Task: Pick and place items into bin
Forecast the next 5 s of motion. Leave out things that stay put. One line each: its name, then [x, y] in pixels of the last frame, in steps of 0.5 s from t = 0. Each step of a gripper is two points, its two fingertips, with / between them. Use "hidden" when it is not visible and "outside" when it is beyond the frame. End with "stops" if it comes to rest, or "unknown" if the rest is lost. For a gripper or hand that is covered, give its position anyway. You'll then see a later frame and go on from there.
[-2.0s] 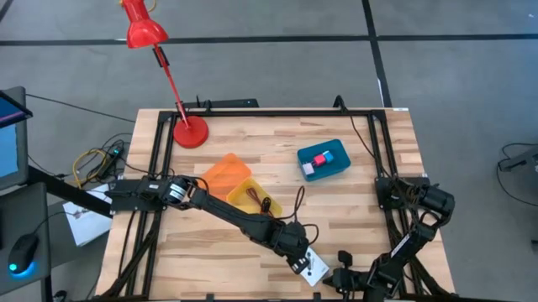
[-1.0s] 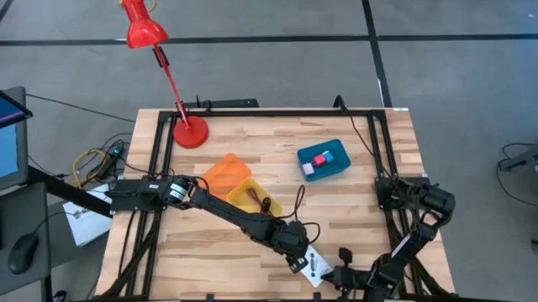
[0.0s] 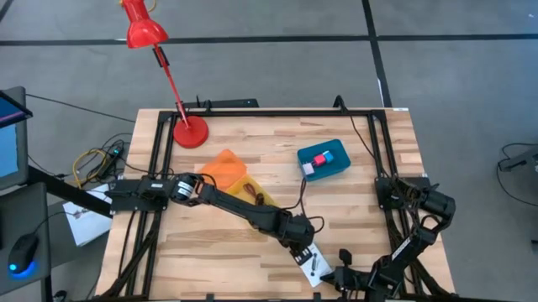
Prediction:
white packet: [312, 264] [313, 265] [317, 267] [320, 269] [324, 270] stops
robot's left gripper: [296, 242]/[301, 250] [298, 248]/[303, 255] [302, 254]/[307, 260] [300, 259]/[306, 266] [313, 261]/[317, 267] stops
robot's right gripper: [323, 279]/[323, 279] [323, 278]/[323, 278] [323, 278]/[323, 278] [323, 278]/[323, 278] [323, 280]/[323, 280] [322, 279]/[322, 279] [334, 292]/[333, 286] [348, 277]/[348, 266] [356, 257]/[355, 248] [344, 263]/[344, 256] [335, 266]/[333, 259]

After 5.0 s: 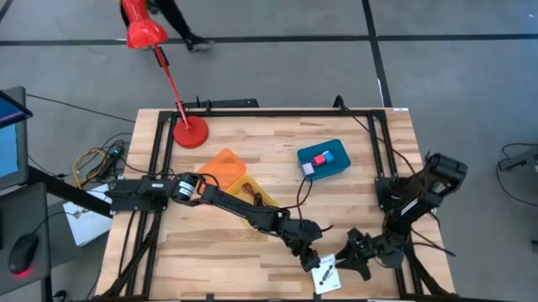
white packet: [324, 273] [325, 275] [324, 275] [312, 263] [276, 220] [234, 170] [224, 163] [222, 167] [221, 170] [220, 174] [219, 177]
robot's left gripper: [315, 262]/[319, 268] [315, 262]/[318, 269] [315, 262]/[318, 269] [310, 248]/[311, 258] [271, 190]/[275, 202] [234, 173]/[241, 182] [233, 176]/[239, 186] stops
robot's right gripper: [335, 266]/[333, 259] [332, 278]/[330, 271] [328, 271]/[328, 270] [321, 264]/[321, 263] [281, 209]/[281, 207] [239, 167]/[240, 166] [219, 166]/[220, 165] [218, 166]/[221, 161] [221, 167]/[226, 160] [234, 166]/[237, 162] [240, 167]/[241, 165]

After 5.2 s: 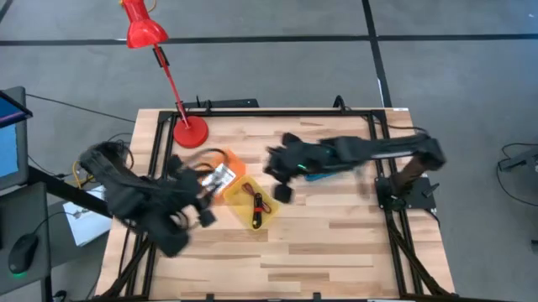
robot's left gripper: [217, 170]/[224, 181] [184, 157]/[190, 166] [199, 181]/[202, 189] [192, 163]/[194, 173] [200, 170]/[200, 180] [205, 173]/[206, 182] stops
robot's right gripper: [262, 172]/[263, 170] [327, 191]/[327, 190] [342, 197]/[342, 197] [352, 190]/[352, 190] [348, 191]/[348, 190] [344, 193]/[344, 193] stops

